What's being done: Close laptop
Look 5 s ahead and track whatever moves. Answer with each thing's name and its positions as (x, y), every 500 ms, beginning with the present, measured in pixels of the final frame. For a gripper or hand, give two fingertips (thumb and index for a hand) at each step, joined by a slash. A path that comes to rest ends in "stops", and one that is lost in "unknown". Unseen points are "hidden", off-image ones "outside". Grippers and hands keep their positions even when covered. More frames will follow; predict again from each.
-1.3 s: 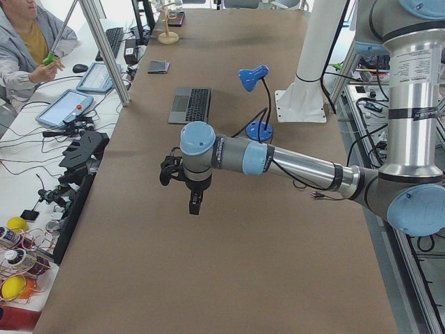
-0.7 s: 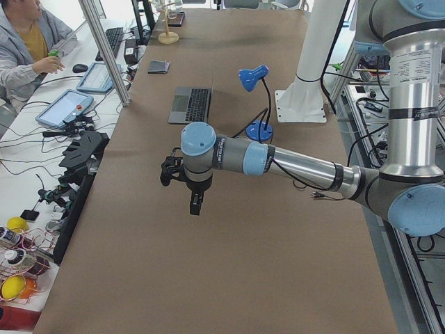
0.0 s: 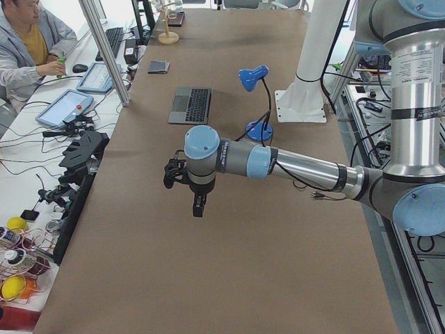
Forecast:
left gripper: (197, 217)/(198, 215) (197, 213)/(198, 211) (199, 197)/(200, 195) (206, 153)/(207, 151) (217, 121)/(218, 119) (231, 97)/(231, 95) (228, 94)/(228, 93) (224, 94)/(224, 93) (213, 95)/(214, 94) (199, 98)/(200, 96) (186, 101)/(187, 99)
right gripper: outside outside outside (218, 30)/(218, 29) (221, 36)/(221, 34) (226, 45)/(226, 44) (224, 51)/(225, 50) (222, 57)/(223, 56) (212, 61)/(213, 60) (199, 64)/(199, 62) (186, 68)/(187, 66)
hand on the left: (61, 63)/(65, 72) (57, 64)/(61, 71) (54, 65)/(59, 70) stops

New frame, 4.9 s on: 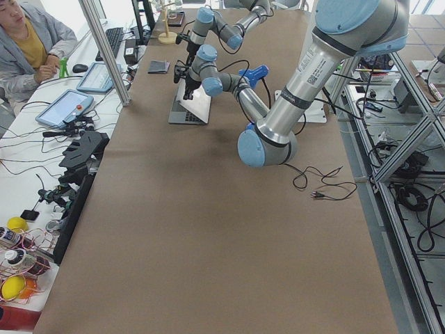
left gripper: (187, 99)/(188, 98) (178, 110)/(179, 108) (173, 114)/(174, 112) (172, 113)/(172, 112) (174, 125)/(175, 124) (188, 167)/(189, 165) (202, 209)/(203, 207) (216, 250)/(217, 248) (220, 255)/(220, 253) stops
right gripper: (187, 66)/(188, 65) (180, 78)/(180, 77) (176, 74)/(177, 73) (175, 60)/(176, 58) (179, 37)/(180, 36) (190, 29)/(191, 28) (201, 21)/(201, 20) (212, 14)/(212, 12) stops

